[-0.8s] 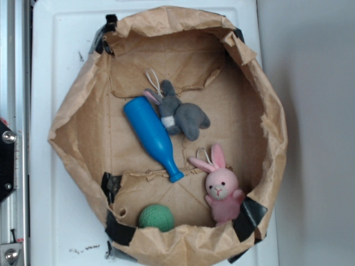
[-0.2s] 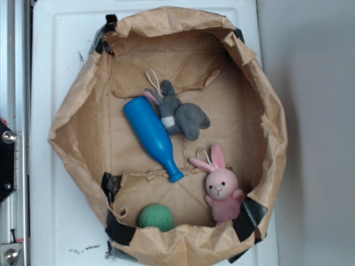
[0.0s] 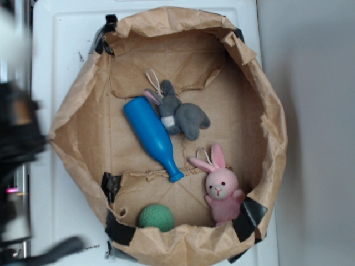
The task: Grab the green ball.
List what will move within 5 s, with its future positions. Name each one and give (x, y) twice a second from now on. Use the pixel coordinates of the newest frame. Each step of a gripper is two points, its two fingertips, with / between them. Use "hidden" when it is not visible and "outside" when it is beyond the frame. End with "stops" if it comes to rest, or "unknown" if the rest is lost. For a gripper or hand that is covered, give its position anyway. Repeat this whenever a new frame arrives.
green ball: (156, 221) (156, 221) (156, 221) (156, 221) (156, 221) (156, 221) (156, 225) (158, 224) (150, 212) hidden hidden
black robot gripper: outside outside (37, 176)/(57, 224) (122, 166)/(144, 212) (139, 159)/(165, 201) (136, 169)/(164, 208) (136, 196)/(163, 231) (144, 209)/(166, 237) (141, 199)/(160, 224) (136, 169)/(157, 198) (144, 136)/(169, 172)

